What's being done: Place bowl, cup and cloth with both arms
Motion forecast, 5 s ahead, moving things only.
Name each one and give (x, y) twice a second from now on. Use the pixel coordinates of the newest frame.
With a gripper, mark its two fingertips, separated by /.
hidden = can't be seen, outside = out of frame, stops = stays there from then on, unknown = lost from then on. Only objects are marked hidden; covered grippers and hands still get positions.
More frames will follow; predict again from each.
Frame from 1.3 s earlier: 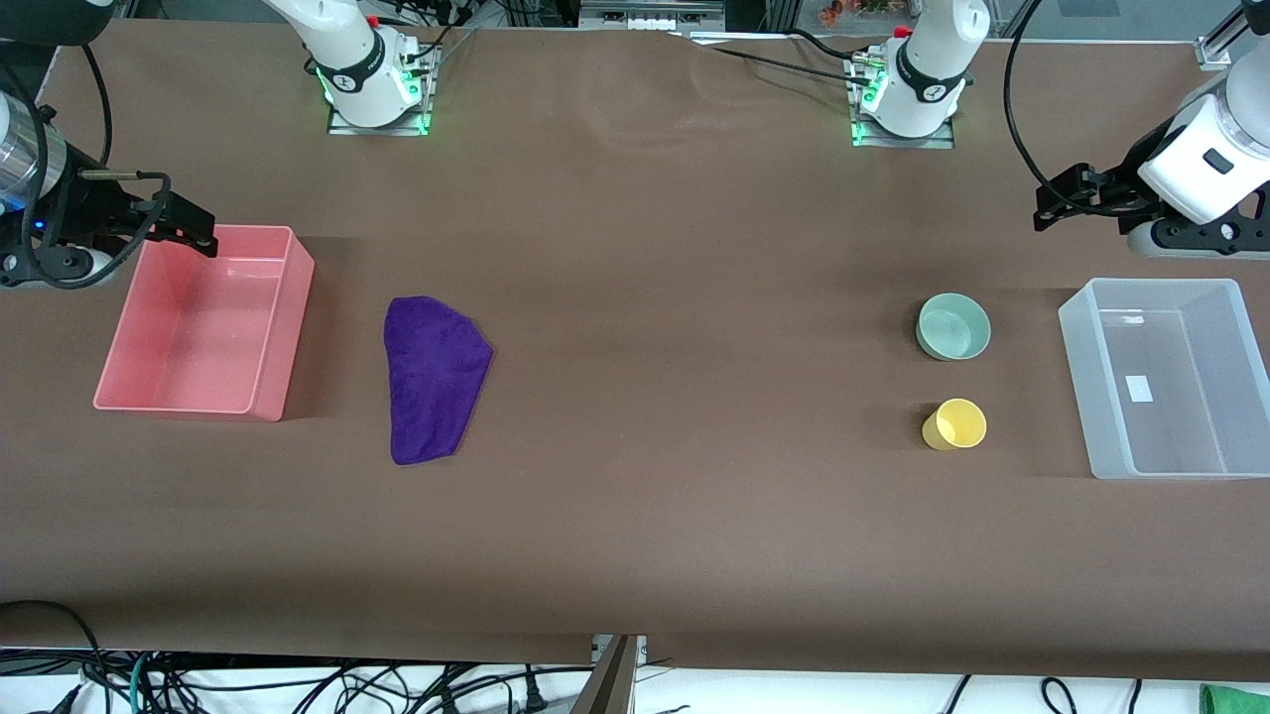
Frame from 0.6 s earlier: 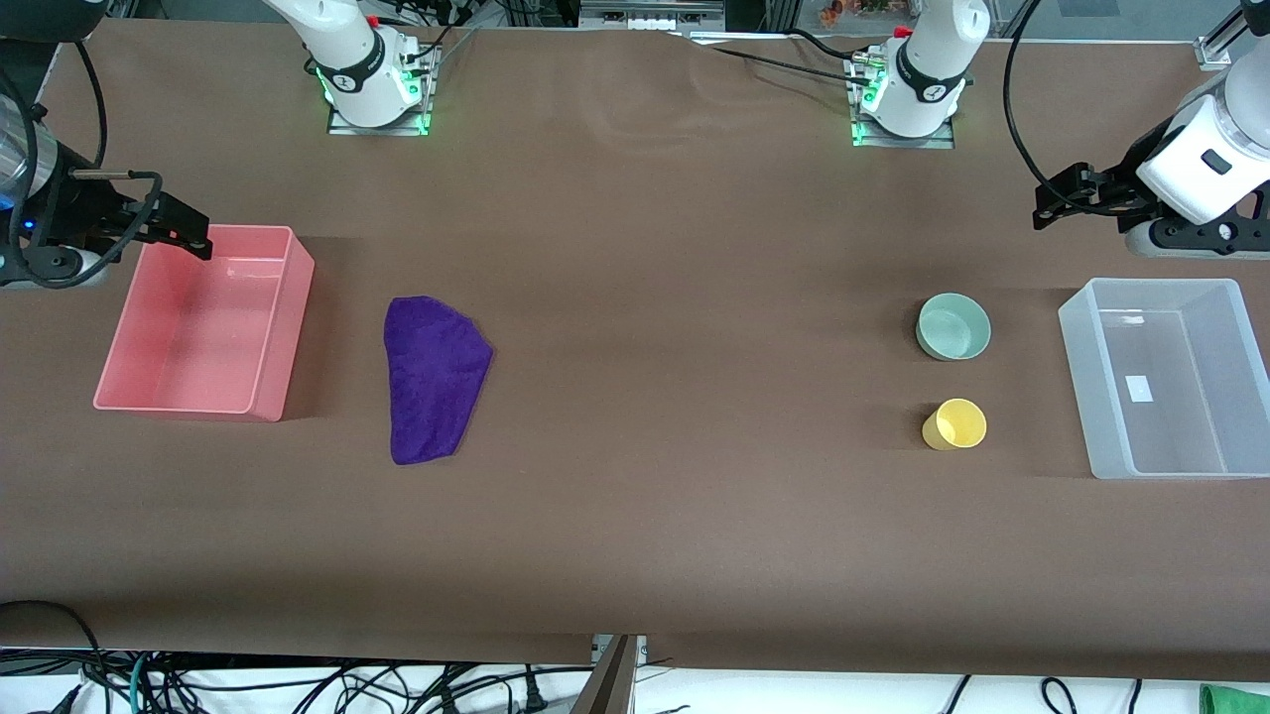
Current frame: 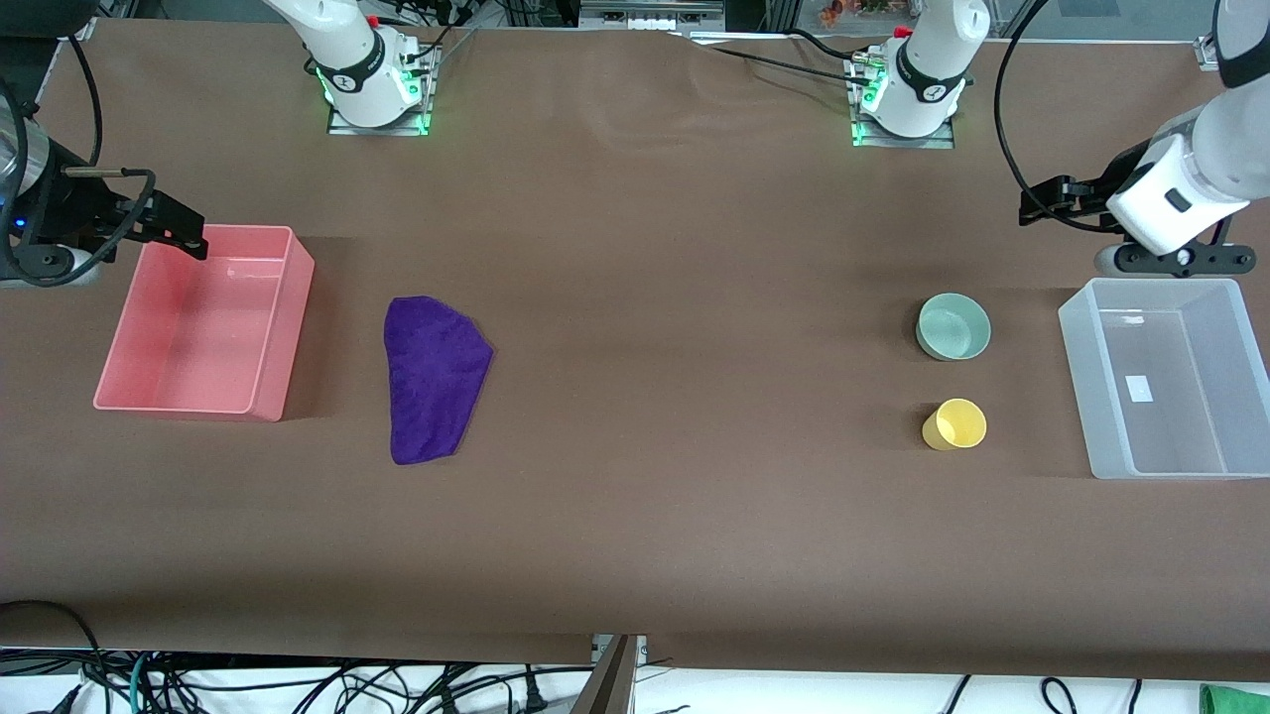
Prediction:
purple cloth: (433, 377) (433, 377) (433, 377) (433, 377) (433, 377) (433, 377) (431, 377) (424, 380) (350, 371) (230, 334) (195, 306)
green bowl: (952, 325) (952, 325) (952, 325) (952, 325) (952, 329) (999, 326) (1114, 315) (1196, 324) (1161, 361) (1149, 369) (1149, 369)
robot's left gripper: (1024, 216)/(1098, 218) (1043, 254)/(1108, 258) (1027, 317)/(1079, 327) (967, 329)/(1011, 341) (962, 335)/(974, 339) (998, 335)/(1000, 335) (1168, 325)/(1170, 325) (1237, 344)/(1239, 345) (1182, 377)/(1188, 382) (1191, 382)/(1237, 411) (1061, 390)/(1109, 424)
robot's right gripper: (117, 255)/(201, 252) (116, 256)/(200, 253) (146, 269)/(226, 266) (244, 304)/(312, 297) (364, 358)/(421, 355) (397, 377)/(448, 373) (416, 373)/(452, 370) (433, 374)/(440, 373) (345, 364)/(353, 363) (199, 311)/(207, 309) (168, 282)/(176, 281)

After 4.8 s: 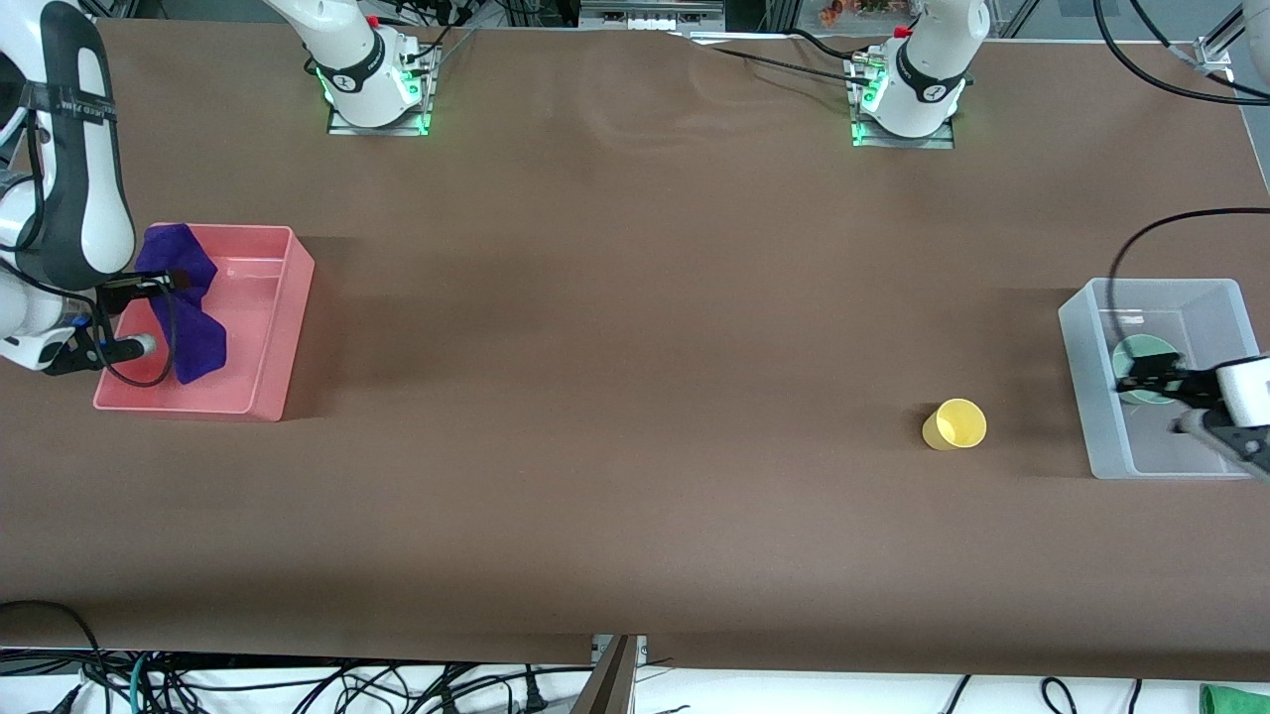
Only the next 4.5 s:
purple cloth: (182, 303) (217, 311) (226, 319) stops
yellow cup: (955, 424) (955, 424) (955, 424) (972, 419) (1098, 367) (1217, 345) (1184, 376) (1152, 366) stops
robot's left gripper: (1120, 387)/(1173, 423) (995, 418)/(1043, 443) (961, 425)/(986, 435) (982, 426)/(983, 427) (1124, 366)/(1126, 367) (1243, 359)/(1245, 360) (1204, 386)/(1207, 387) (1186, 382)/(1227, 401) (1177, 336)/(1246, 360) (1047, 307)/(1125, 313)
robot's right gripper: (166, 286)/(174, 285) (178, 284)/(196, 281) (130, 283)/(187, 272) (88, 266)/(169, 247) (85, 249)/(176, 232) (100, 234)/(186, 227) (103, 236)/(185, 232) stops

